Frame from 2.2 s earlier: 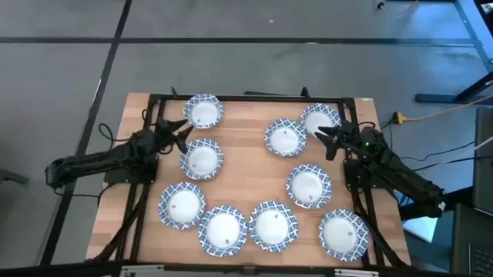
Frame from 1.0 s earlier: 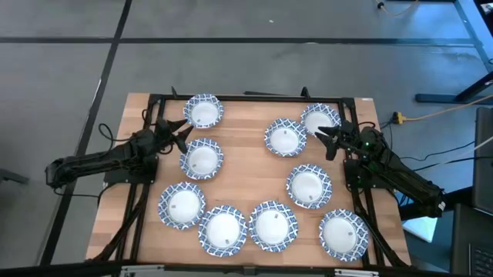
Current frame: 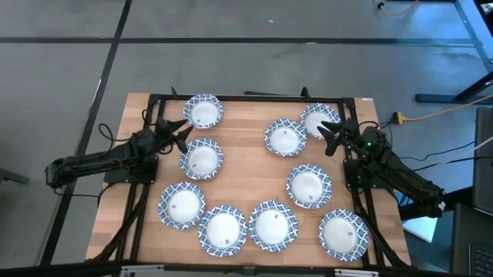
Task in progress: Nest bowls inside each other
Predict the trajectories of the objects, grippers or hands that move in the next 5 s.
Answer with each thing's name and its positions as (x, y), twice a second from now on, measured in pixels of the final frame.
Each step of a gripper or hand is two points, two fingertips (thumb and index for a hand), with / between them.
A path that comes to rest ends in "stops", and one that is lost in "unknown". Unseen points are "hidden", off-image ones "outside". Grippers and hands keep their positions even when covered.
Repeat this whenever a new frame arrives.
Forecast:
robot's right gripper: (318, 127)/(322, 123) (318, 127)/(322, 122) (319, 126)/(322, 121) (319, 125)/(322, 122) (318, 127)/(321, 122) (317, 127)/(322, 122) (320, 134)/(325, 126) (318, 138)/(327, 132) (316, 149)/(324, 141) (312, 140)/(317, 129) (317, 144)/(321, 134)

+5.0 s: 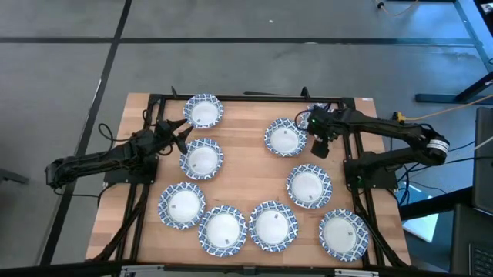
blue patterned paper bowl: (320, 121) (320, 121) (320, 121) (315, 120) (306, 122) (296, 124) (288, 129) (285, 133) stops
robot's right gripper: (317, 144)/(321, 134) (316, 144)/(319, 135) (316, 140)/(318, 137) (318, 138)/(318, 137) (313, 125)/(313, 125) (297, 133)/(297, 133) (293, 142)/(293, 142) (289, 145)/(290, 144) (289, 149)/(291, 142) (299, 155)/(301, 144) (313, 172)/(316, 161)

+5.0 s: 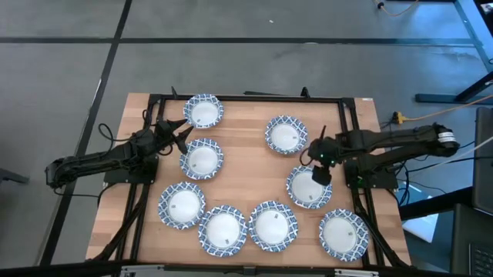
blue patterned paper bowl: (309, 186) (309, 186) (309, 186) (308, 187) (306, 183) (293, 162) (291, 132) (287, 132) (283, 135) stops
robot's right gripper: (313, 172)/(316, 161) (315, 173)/(322, 165) (317, 174)/(322, 168) (317, 175)/(319, 171) (317, 175)/(317, 175) (307, 148)/(308, 148) (306, 123)/(306, 123) (299, 124)/(299, 124) (295, 125)/(298, 122) (292, 138)/(296, 131) (286, 165)/(287, 156)

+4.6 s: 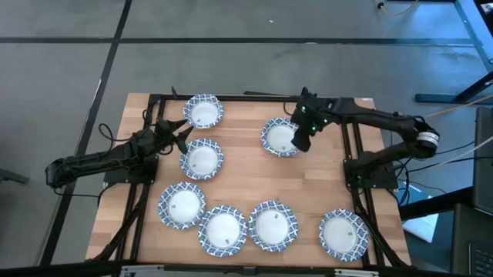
blue patterned paper bowl: (273, 226) (273, 226) (273, 226) (273, 226) (273, 226) (271, 215) (270, 179) (276, 141) (283, 132) (282, 136) (280, 137)
robot's right gripper: (292, 143)/(295, 136) (284, 169)/(285, 159) (282, 190)/(283, 180) (280, 211)/(283, 202) (281, 210)/(282, 206) (280, 204)/(280, 203) (285, 164)/(285, 164) (294, 133)/(294, 133) (303, 125)/(303, 125) (296, 132)/(299, 130) (293, 130)/(299, 126)

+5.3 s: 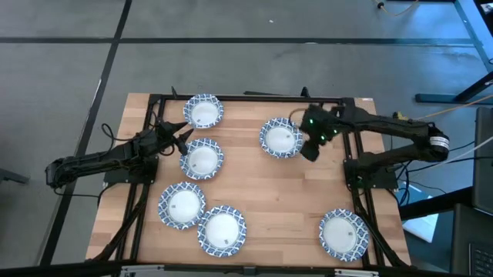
blue patterned paper bowl: (344, 235) (344, 235) (344, 235) (344, 235) (344, 238) (332, 235) (312, 226) (291, 212) (277, 169) (280, 140) (285, 129)
robot's right gripper: (303, 151)/(306, 145) (323, 182)/(324, 174) (329, 199)/(327, 189) (338, 222)/(335, 213) (334, 223)/(332, 214) (334, 222)/(334, 222) (320, 217)/(320, 217) (296, 196)/(296, 196) (286, 156)/(286, 156) (294, 129)/(294, 129) (302, 125)/(302, 125)

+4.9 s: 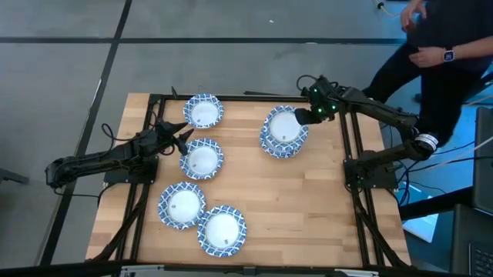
hand on the left: (424, 18)/(413, 28) (462, 38)/(451, 49) (491, 60)/(491, 71) outside outside outside outside outside outside outside outside
robot's right gripper: (302, 124)/(302, 124) (299, 128)/(299, 128) (297, 129)/(301, 128) (294, 113)/(300, 111) (274, 125)/(277, 121) (271, 154)/(273, 148) (277, 181)/(278, 175) (286, 187)/(287, 180) (288, 174)/(289, 170) (299, 165)/(300, 160) (306, 155)/(307, 150)

